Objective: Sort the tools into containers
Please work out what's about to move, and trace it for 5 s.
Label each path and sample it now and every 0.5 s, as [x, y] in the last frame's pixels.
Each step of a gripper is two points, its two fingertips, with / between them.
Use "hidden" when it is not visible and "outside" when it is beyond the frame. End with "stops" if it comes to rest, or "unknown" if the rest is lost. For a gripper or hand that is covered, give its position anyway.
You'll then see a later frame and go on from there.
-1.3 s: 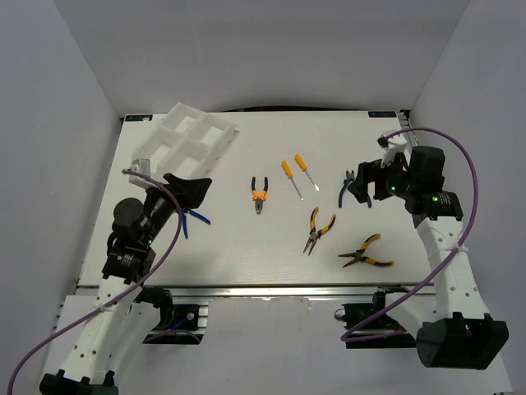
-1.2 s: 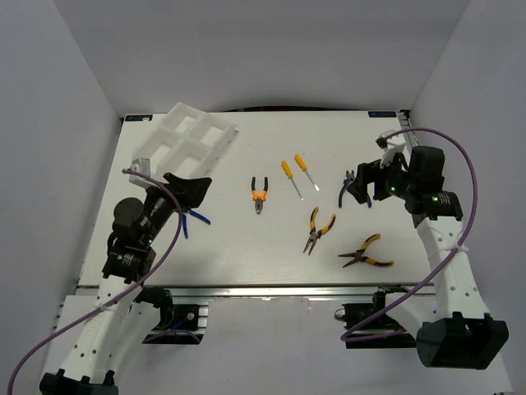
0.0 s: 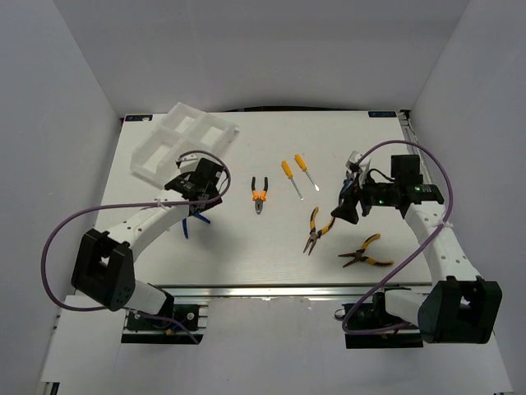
small blue-handled pliers: [192, 219] [192, 219] [192, 219] [188, 222] [182, 225] hidden [187, 162] [181, 164] [181, 170] [184, 171] hidden
robot's left gripper: [196, 207]/[211, 201] [191, 212]/[203, 204] [194, 217]/[202, 212] [194, 220]/[196, 219] [186, 210]/[188, 209] [187, 159]/[189, 158] [194, 167]/[196, 167] [186, 168]/[188, 167] [184, 170]/[195, 167] [187, 154]/[195, 150] [190, 172]/[203, 165]
robot's right gripper: [331, 212]/[340, 196] [329, 211]/[338, 195] [329, 211]/[338, 195] [329, 211]/[338, 195] [328, 211]/[337, 195] [328, 211]/[337, 195] [328, 210]/[337, 195] [328, 209]/[337, 194] [328, 210]/[336, 194] [321, 215]/[326, 198] [316, 212]/[323, 196]

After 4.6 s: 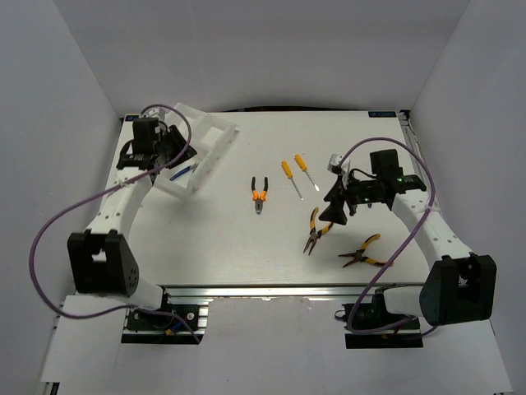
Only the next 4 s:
blue-handled cutting pliers: [353, 188] [353, 188] [353, 188] [353, 188] [353, 188] [353, 188] [337, 177] [322, 180] [315, 186]
robot's left gripper: [187, 156]/[195, 152] [200, 175]/[213, 169] [253, 201]/[261, 199] [254, 197]/[263, 194] [263, 188]/[272, 185] [281, 183]/[288, 180] [298, 189]/[306, 187] stops
robot's right gripper: [319, 217]/[324, 199] [316, 210]/[324, 195] [332, 194]/[341, 189] [359, 195]/[375, 191] [356, 197]/[369, 193] [364, 191]/[365, 191] [351, 174]/[353, 174] [326, 184]/[327, 182] [323, 187]/[324, 186]

